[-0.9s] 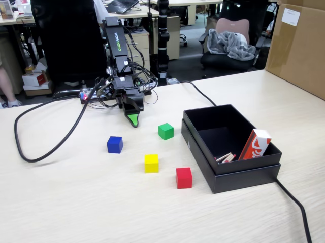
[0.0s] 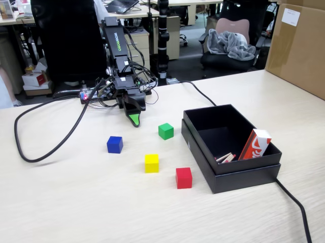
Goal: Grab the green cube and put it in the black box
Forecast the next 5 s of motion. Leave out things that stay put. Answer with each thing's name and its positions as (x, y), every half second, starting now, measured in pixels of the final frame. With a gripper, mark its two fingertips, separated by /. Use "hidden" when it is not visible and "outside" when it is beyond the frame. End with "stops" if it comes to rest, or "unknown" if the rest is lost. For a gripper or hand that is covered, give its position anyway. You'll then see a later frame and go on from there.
green cube: (166, 131) (166, 131) (166, 131) (166, 131) (166, 131) (166, 132) (182, 125) (203, 118) (212, 123) (210, 133) (208, 137)
black robot gripper: (137, 127)/(141, 112) (141, 121)/(148, 112) (145, 116)/(155, 112) (149, 111)/(161, 111) (157, 125)/(171, 132) (160, 132)/(171, 139) (177, 126)/(189, 131) (199, 119)/(212, 119) (208, 124)/(220, 124) (205, 133)/(216, 138) (202, 133)/(223, 129)

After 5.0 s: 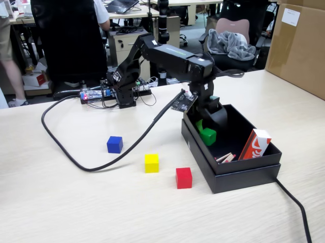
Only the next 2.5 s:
black robot gripper: (202, 133)/(223, 129) (192, 88)/(216, 69) (145, 103)/(155, 95) (137, 119)/(142, 112) (136, 125)/(139, 114) (137, 127)/(140, 113)

